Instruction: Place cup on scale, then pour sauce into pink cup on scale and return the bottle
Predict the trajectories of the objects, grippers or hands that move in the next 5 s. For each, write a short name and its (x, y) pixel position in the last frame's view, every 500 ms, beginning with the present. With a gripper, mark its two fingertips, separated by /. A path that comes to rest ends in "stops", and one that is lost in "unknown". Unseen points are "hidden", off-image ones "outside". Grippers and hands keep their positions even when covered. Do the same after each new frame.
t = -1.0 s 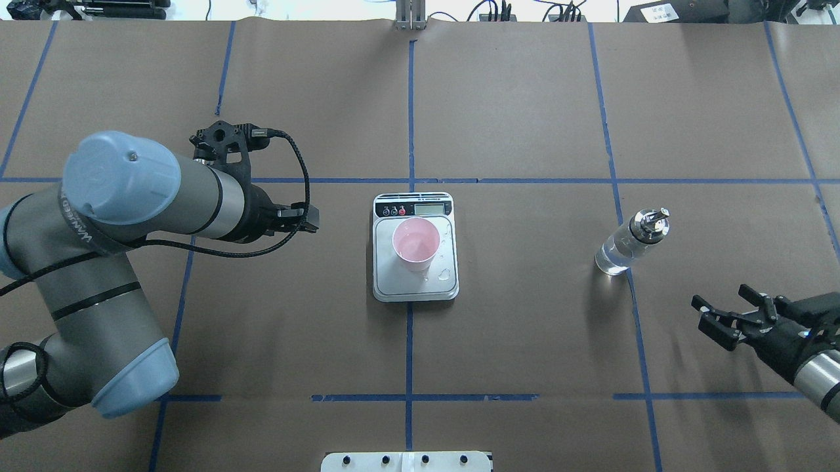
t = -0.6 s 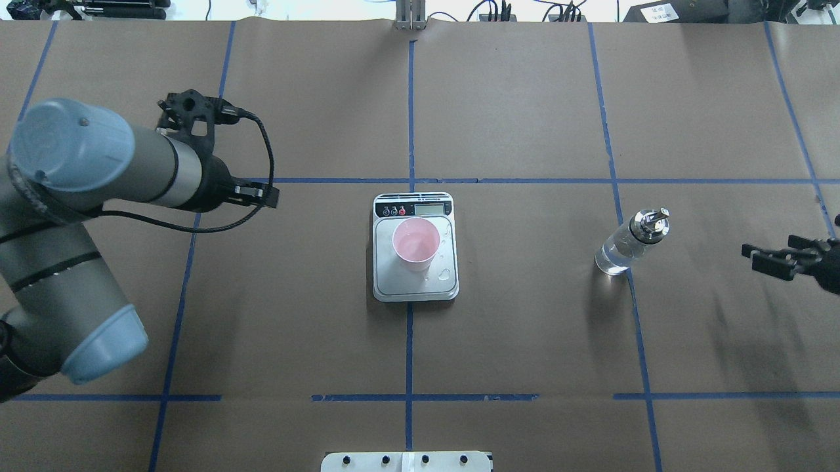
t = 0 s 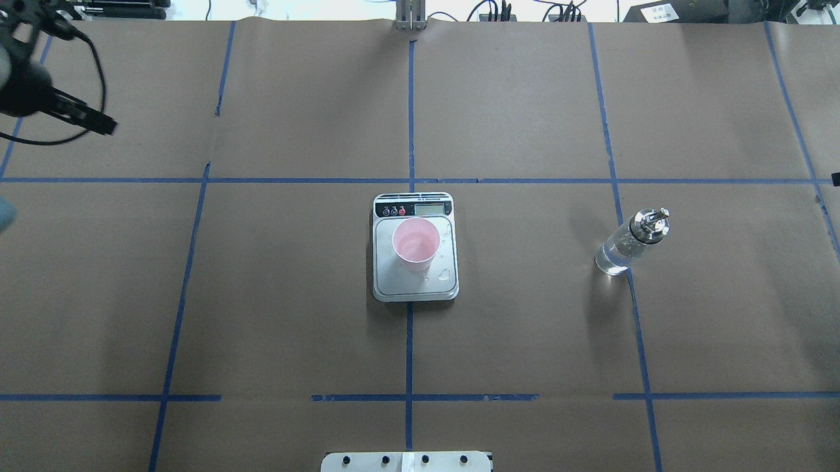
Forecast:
robot's left gripper: (73, 110)/(110, 128) outside outside outside outside outside outside outside outside outside outside
robot's right gripper: (835, 182)/outside outside outside outside outside outside outside outside outside stops

